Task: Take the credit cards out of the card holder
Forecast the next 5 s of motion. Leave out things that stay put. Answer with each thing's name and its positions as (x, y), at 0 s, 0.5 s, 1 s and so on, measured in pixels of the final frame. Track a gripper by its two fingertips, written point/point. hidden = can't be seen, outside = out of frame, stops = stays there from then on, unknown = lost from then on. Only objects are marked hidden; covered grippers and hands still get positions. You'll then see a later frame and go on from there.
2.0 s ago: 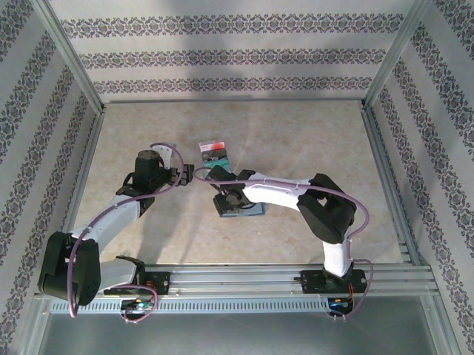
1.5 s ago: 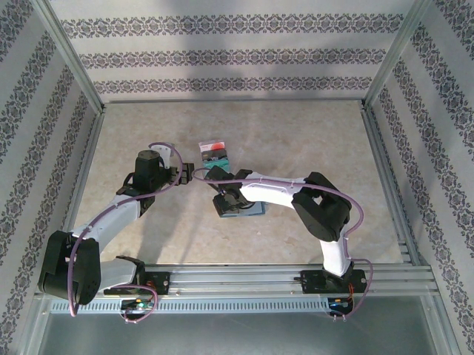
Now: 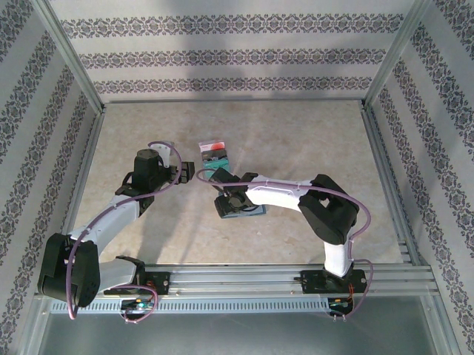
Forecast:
robot's left gripper: (167, 160)/(191, 163) (167, 159)/(191, 162) (167, 158)/(191, 161) (166, 156)/(191, 160) (167, 155)/(192, 160) (184, 161)/(209, 172) (215, 187)/(231, 198) (226, 193)/(234, 197) (229, 194)/(233, 195) stops
robot's right gripper: (224, 208)/(240, 202) (224, 208)/(239, 203) (225, 208)/(237, 203) (229, 204)/(236, 202) (240, 200)/(249, 197) (257, 197)/(265, 195) (272, 196)/(280, 196) (262, 195)/(268, 195) (244, 197)/(249, 198) (242, 199)/(247, 200) (239, 198)/(243, 199)

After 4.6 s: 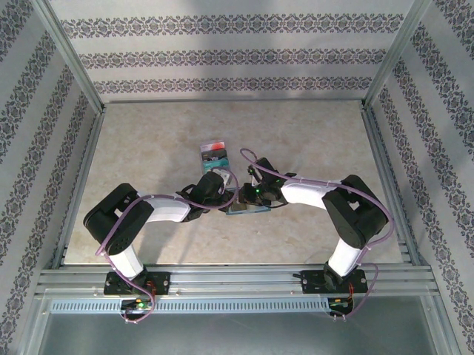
black VIP card: (238, 200) (237, 199) (236, 198) (237, 198) (240, 198) (241, 198) (242, 198) (243, 198) (243, 198) (245, 198) (248, 198)
robot's right gripper: (241, 199)/(246, 200) (239, 197)/(243, 199) (240, 197)/(242, 198) (243, 197)/(243, 197) (246, 197)/(247, 197) (247, 197)/(248, 197) (249, 196)/(251, 197) (251, 196)/(252, 196) (249, 195)/(252, 197) (250, 196)/(250, 196) (253, 196)/(254, 197)

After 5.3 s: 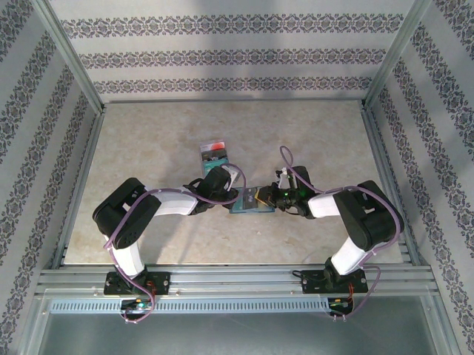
black VIP card: (250, 198) (252, 198) (254, 198) (256, 197) (256, 197) (257, 195) (261, 191) (253, 192) (252, 193) (250, 186) (251, 175)
robot's left gripper: (235, 193)/(236, 194) (238, 191)/(240, 192) (249, 194)/(251, 195) (248, 195)/(249, 195) (248, 195)/(249, 195) (246, 195)/(248, 196) (231, 180)/(241, 187) (240, 180)/(248, 193) (245, 193)/(245, 193) (241, 185)/(241, 185) (241, 176)/(241, 176)
robot's right gripper: (256, 196)/(257, 196) (258, 195)/(258, 196) (258, 195)/(259, 195) (263, 194)/(263, 195) (261, 194)/(263, 195) (260, 197)/(260, 197) (264, 189)/(265, 189) (256, 194)/(257, 194) (255, 196)/(256, 195) (254, 190)/(258, 188) (253, 184)/(254, 183)

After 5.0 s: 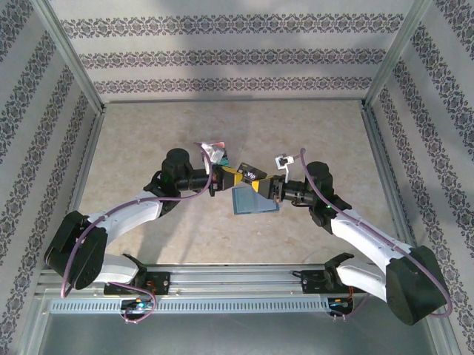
black VIP card: (251, 175) (250, 176) (243, 184) (238, 187) (235, 182) (219, 152) (213, 148) (213, 149) (213, 149) stops
robot's left gripper: (242, 176)/(242, 176) (235, 163)/(240, 171) (241, 158)/(244, 171) (241, 177)/(240, 186) (240, 184)/(240, 184) (220, 147)/(220, 147) (213, 148)/(213, 148) (215, 145)/(215, 145) (215, 147)/(215, 147) stops
robot's right gripper: (253, 184)/(254, 183) (254, 186)/(254, 186) (247, 194)/(247, 194) (245, 197)/(245, 197) (246, 197)/(254, 191) (258, 188)/(280, 187) (263, 183)/(287, 184) stops

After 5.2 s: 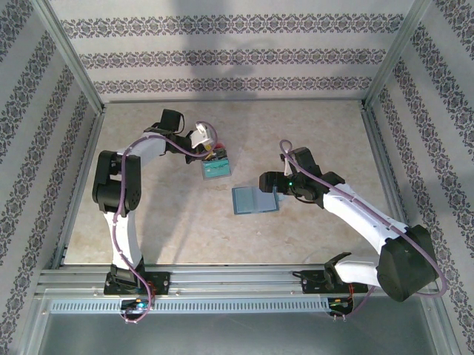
robot's left gripper: (213, 152)/(213, 152) (212, 149)/(213, 155) (193, 131)/(209, 149) (172, 147)/(195, 158) (173, 145)/(196, 155) (188, 150)/(210, 163) (213, 167)/(226, 177) (232, 191)/(238, 196) (237, 193)/(240, 195) stops
robot's right gripper: (264, 183)/(286, 184) (263, 185)/(284, 186) (247, 199)/(262, 196) (239, 203)/(255, 199) (243, 201)/(252, 199) (252, 197)/(263, 194) (272, 197)/(280, 196) (280, 190)/(287, 190) (257, 195)/(261, 195) (251, 194)/(256, 195) (250, 194)/(254, 195)

